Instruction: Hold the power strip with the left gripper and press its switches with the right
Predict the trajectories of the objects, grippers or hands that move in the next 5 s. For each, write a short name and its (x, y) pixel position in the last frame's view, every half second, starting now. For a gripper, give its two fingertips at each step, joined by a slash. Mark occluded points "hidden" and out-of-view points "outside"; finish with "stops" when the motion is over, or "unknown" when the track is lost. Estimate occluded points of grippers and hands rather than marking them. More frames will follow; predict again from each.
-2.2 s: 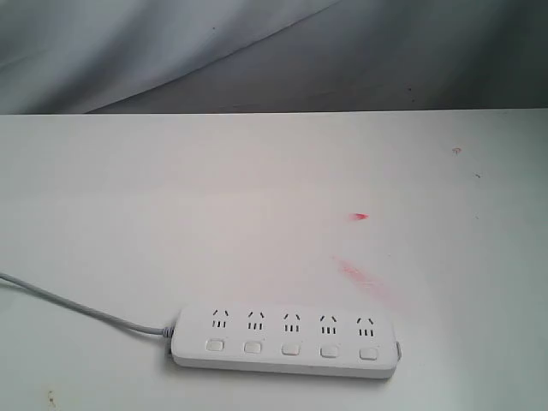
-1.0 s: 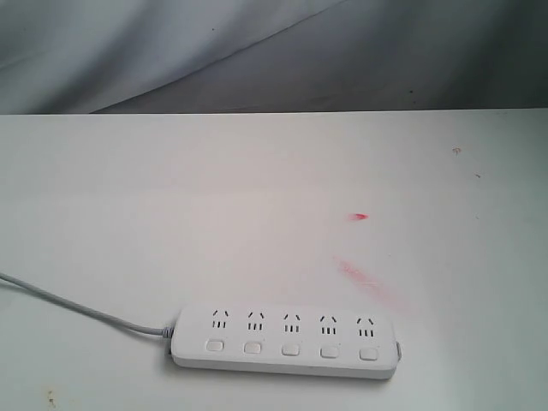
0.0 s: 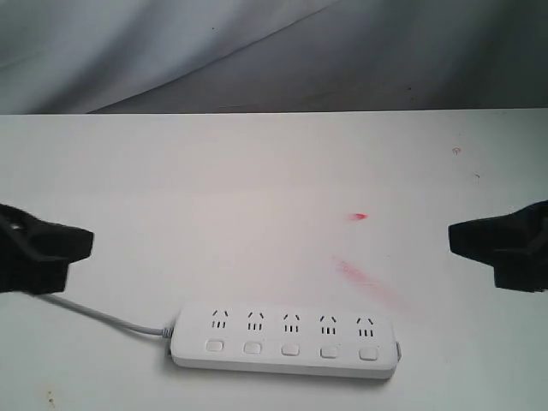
robot's left gripper: (109, 259)/(109, 259) (221, 295)/(221, 295) (217, 298)/(217, 298) (229, 361)/(229, 361) stops
robot's right gripper: (458, 236)/(458, 236) (372, 284)/(372, 284) (358, 264)/(358, 264) (359, 279)/(359, 279) (361, 303)/(361, 303) (368, 331)/(368, 331) (366, 348)/(366, 348) (365, 351)/(365, 351) (363, 346)/(363, 346) (365, 363)/(365, 363) (369, 368)/(369, 368)

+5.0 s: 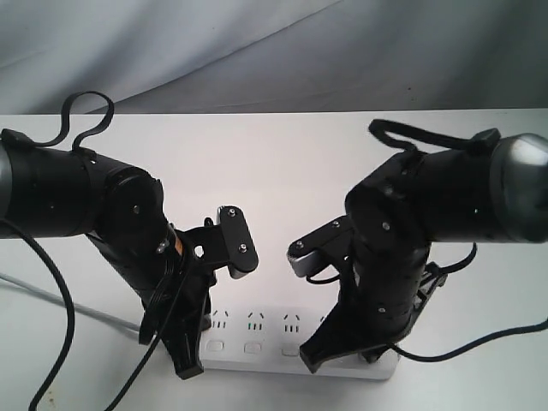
robot's right gripper: (369, 368)/(369, 368) (346, 327)/(346, 327) (373, 332)/(373, 332) (369, 353)/(369, 353) (351, 357)/(351, 357) (353, 349)/(353, 349) (367, 352)/(367, 352) (369, 357)/(369, 357) (364, 356)/(364, 356) (361, 359)/(361, 359) (353, 332)/(353, 332)

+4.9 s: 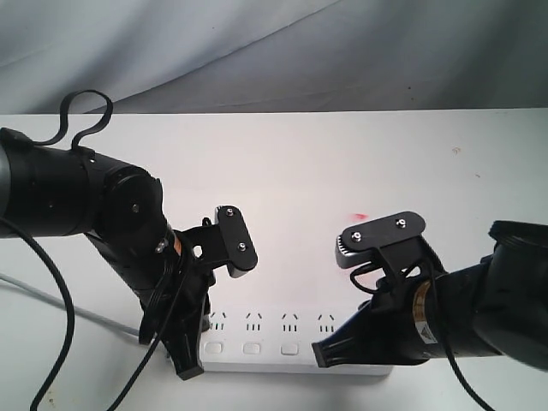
robot's right gripper: (356, 336)/(356, 336) (343, 339)/(343, 339) (330, 337)/(330, 337) (326, 335)/(326, 335) (317, 346)/(317, 346) (312, 352)/(312, 352) (329, 354)/(329, 354) (317, 345)/(317, 345) (305, 328)/(305, 328) (289, 345)/(289, 345) (272, 351)/(272, 351)

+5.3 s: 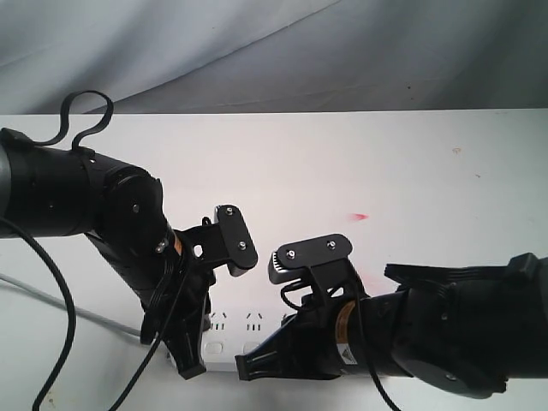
robot's left gripper: (227, 362)/(227, 362) (227, 362)/(227, 362) (240, 304)/(240, 304) (149, 236)/(149, 236) (15, 296)/(15, 296) (51, 328)/(51, 328) outside outside outside outside outside
robot's right gripper: (273, 349)/(273, 349) (298, 318)/(298, 318) (389, 297)/(389, 297) outside outside (536, 368)/(536, 368) outside outside stops

